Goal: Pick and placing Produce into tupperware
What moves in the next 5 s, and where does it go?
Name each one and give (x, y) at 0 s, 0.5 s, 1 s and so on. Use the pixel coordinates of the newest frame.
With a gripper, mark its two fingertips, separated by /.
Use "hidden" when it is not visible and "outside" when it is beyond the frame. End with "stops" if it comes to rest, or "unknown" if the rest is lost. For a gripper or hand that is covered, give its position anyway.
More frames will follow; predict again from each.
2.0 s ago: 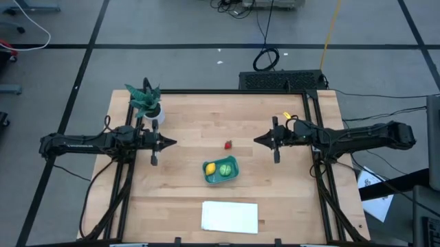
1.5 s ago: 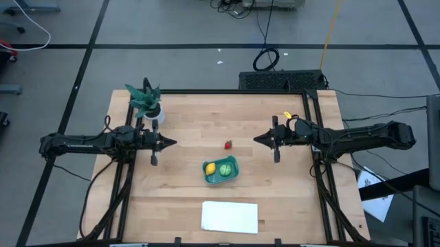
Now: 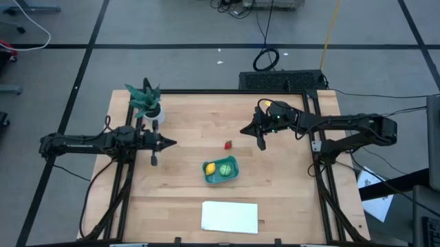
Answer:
robot's right gripper: (240, 131)/(240, 131) (237, 131)/(237, 131) (237, 131)/(237, 131) (237, 132)/(237, 132) (229, 131)/(229, 131) (227, 131)/(227, 131) (226, 132)/(226, 132) (224, 132)/(224, 132) (223, 137)/(222, 130) (225, 139)/(223, 126) (228, 144)/(224, 132)

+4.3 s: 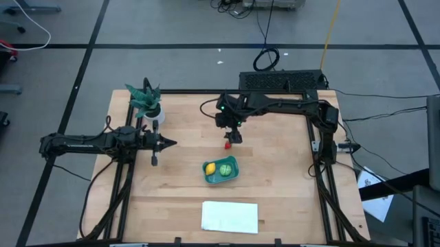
robot's right gripper: (224, 138)/(222, 126) (226, 142)/(222, 130) (228, 144)/(222, 132) (226, 145)/(221, 133) (230, 148)/(224, 137) (230, 151)/(224, 140) (229, 152)/(223, 141) (229, 152)/(223, 141) (228, 154)/(223, 144) (228, 153)/(224, 144) (227, 151)/(225, 147)

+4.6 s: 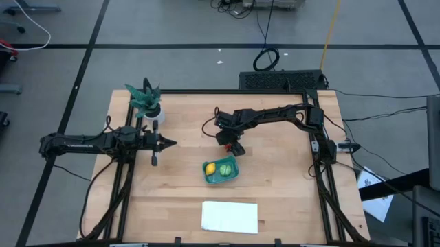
red strawberry: (229, 145) (228, 145) (227, 145) (226, 143) (225, 141) (228, 141) (227, 145) (224, 150) (221, 158) (216, 162) (213, 163)
robot's right gripper: (228, 152)/(224, 145) (227, 151)/(225, 147) (225, 148)/(223, 143) (223, 148)/(221, 143) (222, 144)/(220, 139) (226, 144)/(224, 138) (227, 148)/(224, 142) (222, 153)/(219, 147) (219, 162)/(216, 156) (213, 165)/(210, 159) (210, 169)/(207, 163)

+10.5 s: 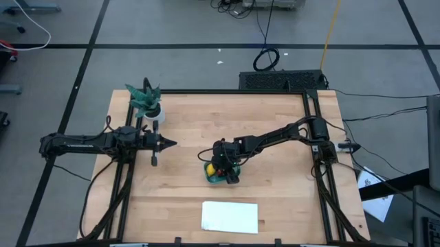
robot's left gripper: (177, 143)/(177, 144) (177, 143)/(177, 144) (177, 143)/(177, 144) (177, 143)/(177, 144) (177, 143)/(177, 144) (177, 143)/(177, 144) (177, 143)/(177, 143) (177, 143)/(177, 143) (177, 139)/(177, 139) (175, 135)/(175, 135) (169, 132)/(169, 132)
robot's right gripper: (218, 177)/(216, 171) (218, 178)/(216, 170) (218, 178)/(215, 169) (217, 174)/(215, 165) (217, 171)/(216, 168) (218, 167)/(218, 167) (227, 147)/(227, 147) (239, 131)/(239, 131) (266, 120)/(266, 120) (276, 124)/(276, 124) (278, 126)/(278, 126)

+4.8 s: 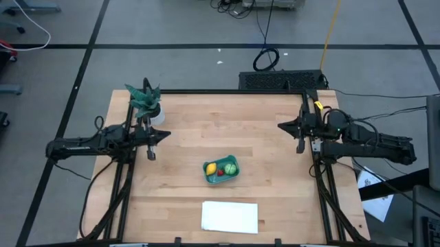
robot's left gripper: (171, 133)/(171, 133) (167, 130)/(167, 131) (167, 131)/(167, 131) (167, 133)/(167, 133) (167, 133)/(167, 133) (167, 133)/(167, 134) (167, 134)/(167, 134) (168, 134)/(168, 134) (168, 137)/(168, 137) (169, 140)/(169, 140) (168, 142)/(168, 142)
robot's right gripper: (277, 125)/(277, 125) (277, 127)/(277, 127) (275, 130)/(275, 130) (278, 131)/(278, 131) (278, 135)/(278, 135) (278, 143)/(278, 143) (276, 145)/(276, 145) stops

